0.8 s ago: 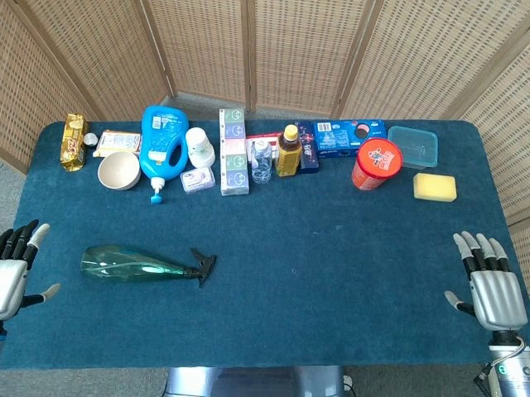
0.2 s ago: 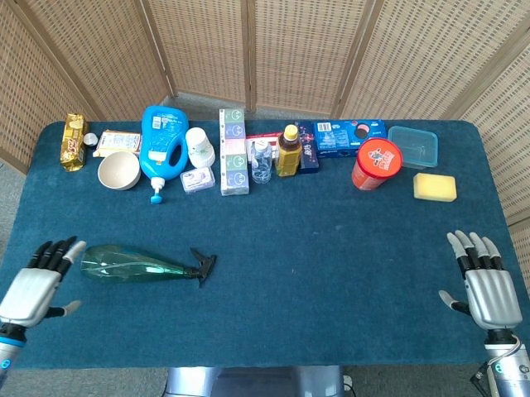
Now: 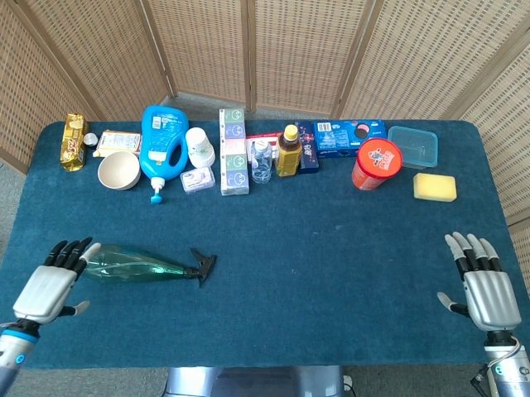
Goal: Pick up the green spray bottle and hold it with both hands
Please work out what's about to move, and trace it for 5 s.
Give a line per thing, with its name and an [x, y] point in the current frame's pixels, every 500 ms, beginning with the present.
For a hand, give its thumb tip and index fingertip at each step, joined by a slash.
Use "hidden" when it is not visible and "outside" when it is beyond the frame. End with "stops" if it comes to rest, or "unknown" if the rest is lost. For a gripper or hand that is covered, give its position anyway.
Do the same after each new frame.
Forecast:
green spray bottle: [142, 265] [142, 265] [142, 265] [144, 263] [160, 252] [186, 255] [209, 254] [235, 249] [266, 247] [281, 250] [284, 253]
left robot hand: [89, 303]/[99, 245] [117, 291]/[131, 237] [128, 286]/[142, 232] [128, 285]/[134, 246] [154, 276]/[157, 236] [186, 283]/[187, 238] [214, 287]/[215, 237] [240, 283]/[242, 232] [267, 282]/[268, 231] [282, 285]/[283, 234] [285, 288]/[289, 237]
right robot hand: [438, 294]/[446, 236] [443, 294]/[454, 235] [444, 292]/[456, 234] [447, 291]/[460, 233] [441, 289]/[463, 230] [396, 291]/[399, 211] [351, 292]/[336, 197] [326, 280]/[312, 191] [312, 271]/[296, 185] [301, 267]/[285, 181] [298, 263]/[283, 214]

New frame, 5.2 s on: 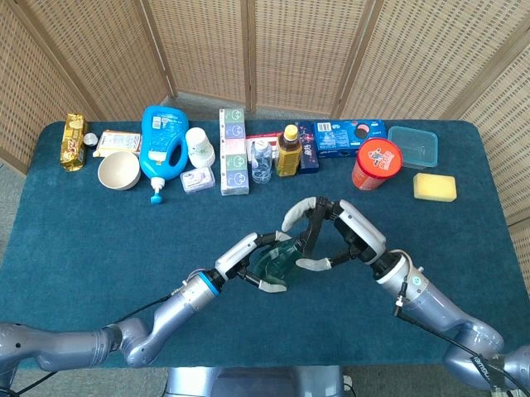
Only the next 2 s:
green spray bottle: [285, 254] [286, 256] [287, 256] [285, 256] [305, 260]
left robot hand: [287, 289]/[291, 238] [285, 289]/[291, 240] [278, 290]/[290, 221] [263, 286]/[273, 218] [236, 271]/[241, 203]
right robot hand: [296, 262]/[283, 229] [293, 257]/[296, 241] [298, 254]/[303, 239] [300, 256]/[308, 242] [305, 256]/[315, 245]

